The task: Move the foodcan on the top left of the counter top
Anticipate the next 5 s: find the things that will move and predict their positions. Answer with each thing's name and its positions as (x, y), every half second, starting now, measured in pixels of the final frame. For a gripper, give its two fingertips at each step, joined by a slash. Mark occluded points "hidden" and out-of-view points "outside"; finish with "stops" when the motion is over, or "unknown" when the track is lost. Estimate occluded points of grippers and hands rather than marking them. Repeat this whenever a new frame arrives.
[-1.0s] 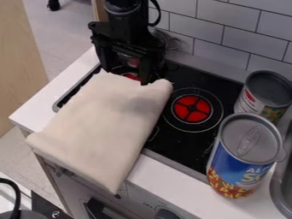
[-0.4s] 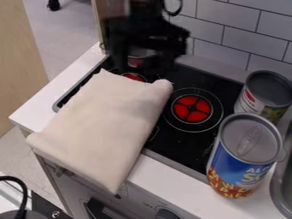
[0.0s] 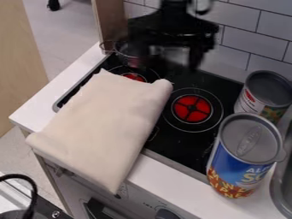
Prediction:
vegetable can with white and green label: (263, 98) (263, 98) (263, 98) (263, 98) (263, 98) (260, 97) (249, 95) (231, 92) (220, 88) (206, 80) (190, 72)
black robot gripper: (144, 68)/(193, 70) (201, 78)/(249, 77) (250, 94)/(290, 87) (267, 113)/(290, 96) (271, 129)/(290, 109) (271, 131)/(290, 110) (266, 128)/(290, 107) (241, 123)/(269, 104) (226, 118)/(255, 102) (208, 108)/(239, 92) (189, 95)/(222, 80)

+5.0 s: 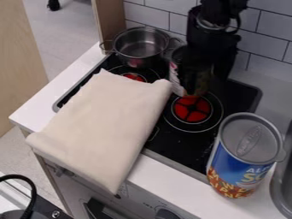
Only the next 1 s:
vegetable can with white and green label: (190, 72) (180, 66) (178, 65)
black robot gripper: (189, 95)/(222, 80) (180, 89)/(212, 74) (198, 87)/(237, 77)

